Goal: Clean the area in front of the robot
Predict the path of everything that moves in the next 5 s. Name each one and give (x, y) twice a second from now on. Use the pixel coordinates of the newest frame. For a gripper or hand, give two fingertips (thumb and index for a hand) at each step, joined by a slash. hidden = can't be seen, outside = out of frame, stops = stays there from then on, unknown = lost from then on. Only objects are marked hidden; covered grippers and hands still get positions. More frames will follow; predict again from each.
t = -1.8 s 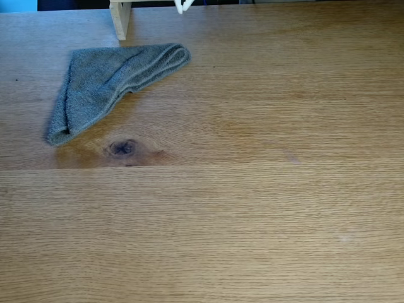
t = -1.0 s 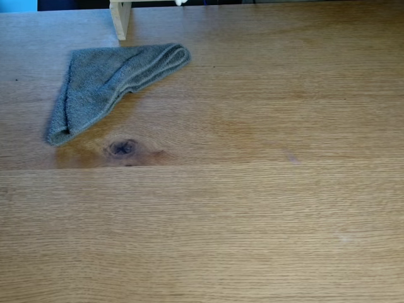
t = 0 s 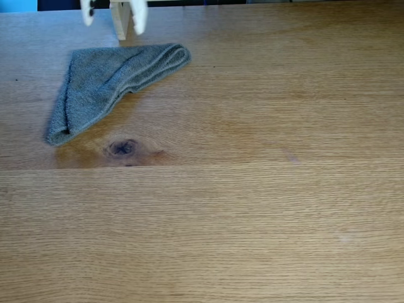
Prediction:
gray folded cloth: (104, 83) (104, 85) (103, 87) (103, 88) (96, 86) (106, 61) (204, 51) (266, 101) (278, 116) (292, 136) (283, 141)
white robot gripper: (88, 25)/(139, 34) (87, 46)/(136, 55) (86, 67)/(133, 75) (86, 88)/(130, 95) (85, 82)/(105, 85) (95, 42)/(104, 43) (184, 31)/(190, 28) (244, 88)/(249, 81) (264, 107)/(269, 100) (278, 128)/(282, 120) (272, 134)/(277, 127)
human hand: outside outside outside (364, 52)/(359, 58) (363, 19)/(354, 22) outside outside outside outside outside outside

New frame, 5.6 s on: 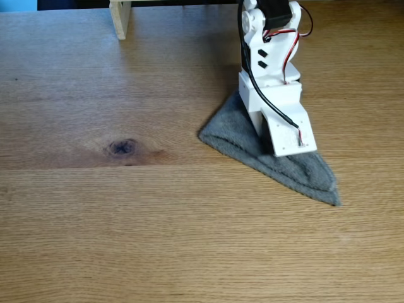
gray folded cloth: (273, 148) (267, 140) (313, 153) (359, 159) (297, 181) (271, 148) (163, 94) (118, 67) (118, 74) (121, 79) (123, 80)
white robot gripper: (263, 143)/(270, 136) (258, 133)/(265, 127) (306, 147)/(313, 139) (354, 158)/(359, 147) (285, 173)/(291, 164) (248, 128)/(255, 122) (147, 80)/(157, 79) (100, 58)/(110, 59) (88, 57)/(124, 66) (128, 45)/(156, 50) (181, 30)/(189, 28)

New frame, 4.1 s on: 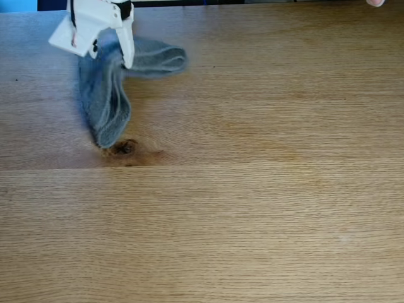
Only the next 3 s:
white robot gripper: (86, 57)/(129, 68) (139, 42)/(162, 46) (191, 27)/(196, 23) outside outside outside (201, 15)/(205, 12)

